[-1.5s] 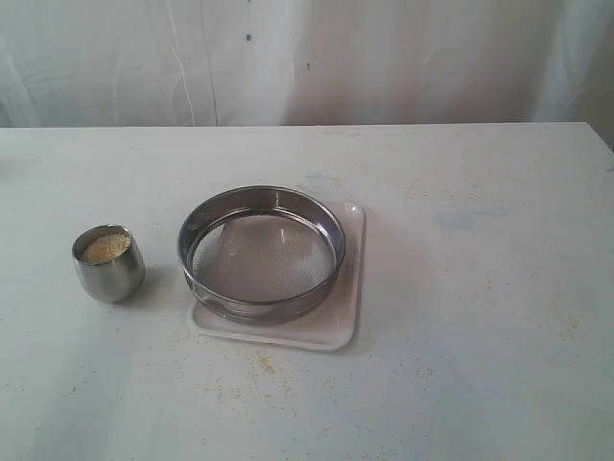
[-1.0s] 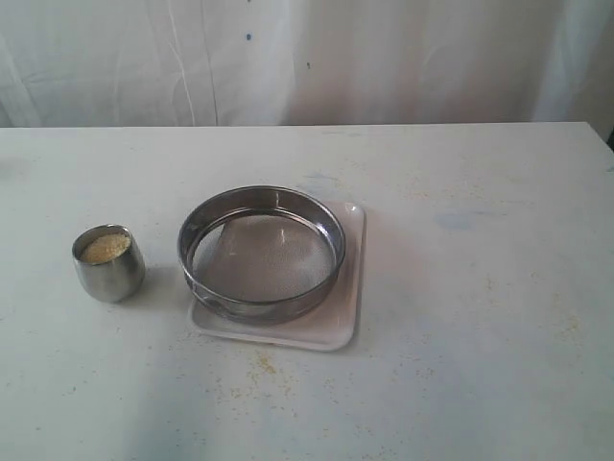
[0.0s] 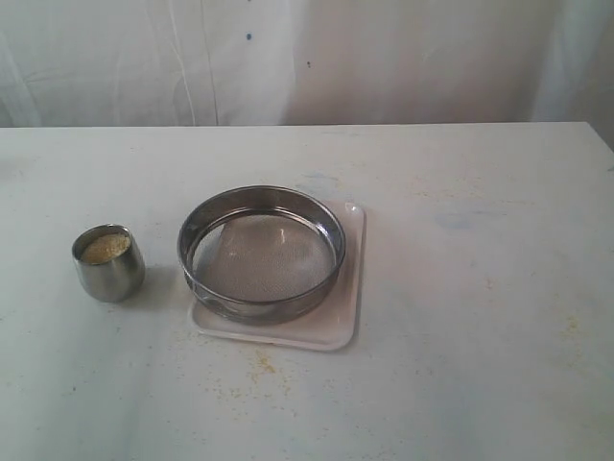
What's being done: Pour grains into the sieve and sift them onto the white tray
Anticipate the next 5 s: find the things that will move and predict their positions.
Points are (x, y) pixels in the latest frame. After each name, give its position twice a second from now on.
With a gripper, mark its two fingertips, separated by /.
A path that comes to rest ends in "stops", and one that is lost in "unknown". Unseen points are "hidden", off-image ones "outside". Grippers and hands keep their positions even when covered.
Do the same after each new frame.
small steel cup: (108, 263) (108, 263) (108, 263) (108, 263) (108, 263) (108, 263) (110, 261) (113, 255) (116, 249) (119, 241) (118, 223)
yellow and white grains: (106, 254) (106, 254) (106, 254) (106, 254) (106, 254) (106, 254) (108, 252) (110, 247) (113, 241) (117, 234) (114, 215)
robot's left gripper: outside outside (10, 164)/(16, 170) outside/(22, 179) (31, 198)/(75, 232) (45, 211)/(85, 253) (50, 226)/(92, 265) (69, 234)/(109, 270) (68, 225)/(114, 257) (69, 224)/(109, 248) (68, 209)/(111, 227)

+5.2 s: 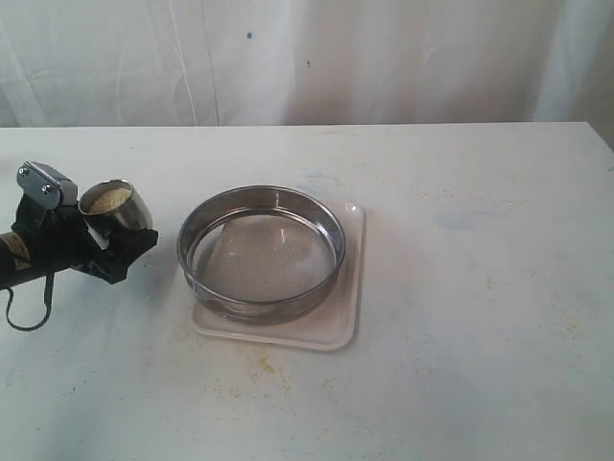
small steel cup: (116, 213) (168, 163) (206, 160) (235, 188) (239, 186) (241, 186) (245, 189) (244, 189) (244, 188) (247, 176) (151, 129)
yellow and white grains: (111, 205) (165, 155) (209, 155) (248, 188) (259, 205) (270, 230) (275, 255) (273, 258) (270, 260) stops
robot's left gripper: (67, 202)/(109, 217) (90, 127)/(134, 157) (154, 126)/(195, 172) (179, 151)/(203, 206) (203, 146)/(202, 208) (193, 131)/(187, 192) (205, 131)/(176, 184) (200, 127)/(154, 168) (213, 126)/(162, 163) (204, 104)/(168, 157) (81, 64)/(138, 107)

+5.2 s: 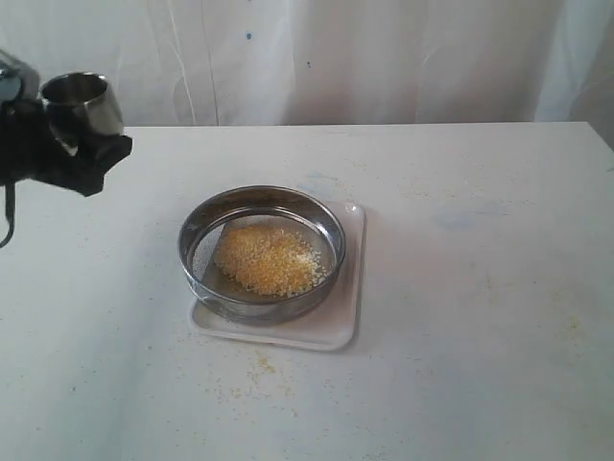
small steel cup: (83, 113) (99, 218) (105, 225) stops
robot's left gripper: (17, 106)/(72, 124) (43, 208)/(90, 221) (45, 205)/(99, 219) outside outside stops

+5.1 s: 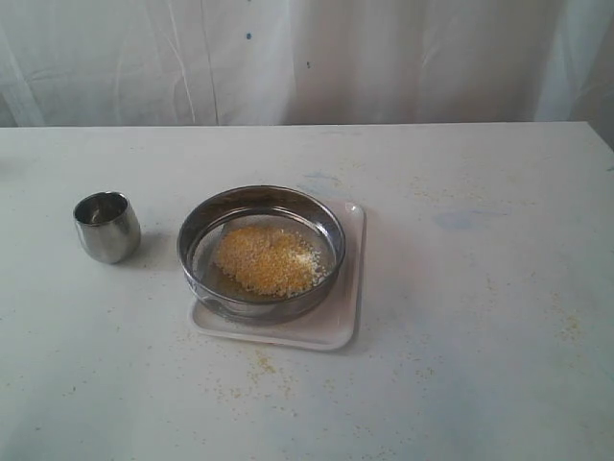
robot's right gripper: outside outside outside outside outside (541, 285)/(541, 285) (392, 262)/(392, 262) (329, 138)/(360, 139) (334, 225)/(363, 224) (317, 244)/(345, 242) (325, 251)/(338, 249)

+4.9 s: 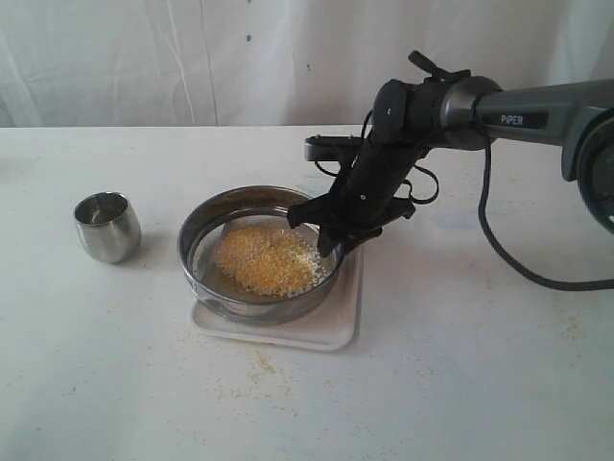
yellow and white grains: (268, 260) (280, 257) (290, 246) (293, 234) (293, 237) (292, 238) (290, 243) (300, 251) (293, 249) stops
round steel sieve: (261, 254) (274, 249) (287, 232) (296, 215) (293, 223) (290, 228) (287, 234) (300, 243) (290, 239) (280, 234) (282, 227)
white square tray: (280, 275) (286, 269) stops
robot's right gripper: (321, 253)/(340, 251) (347, 239)/(350, 239) (368, 230)/(371, 230) (365, 211)/(368, 211) (358, 208)/(361, 208) (358, 221)/(361, 221) (354, 218)/(357, 218) (362, 214)/(365, 214) (351, 222)/(354, 222) (343, 219)/(346, 219) (350, 210)/(353, 210)

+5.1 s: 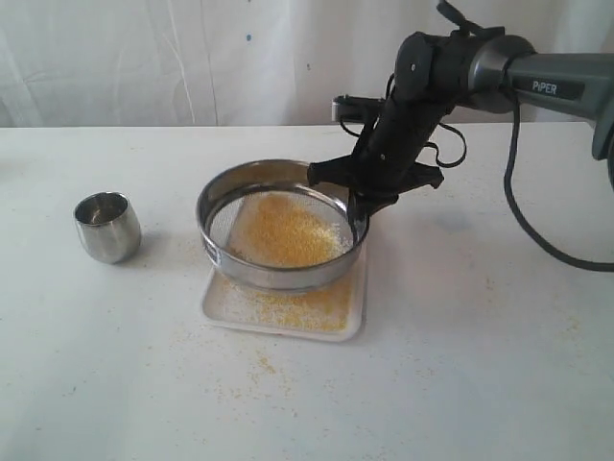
yellow and white grains: (290, 248) (289, 250) (290, 251) (290, 251) (292, 259) (292, 255) (290, 260) (292, 260) (291, 262) (289, 258) (291, 265)
round steel sieve: (283, 226) (280, 227) (284, 220) (289, 214) (292, 237) (285, 214) (276, 230) (286, 228) (279, 232) (271, 212) (290, 245)
robot's right gripper: (350, 219)/(353, 219) (349, 212)/(352, 212) (356, 224)/(359, 224) (350, 196)/(353, 196) (358, 220)/(361, 220) (354, 206)/(358, 205) (343, 222)/(346, 222) (357, 228)/(360, 228) (352, 222)/(355, 222) (341, 213)/(344, 213) (362, 227)/(365, 227)

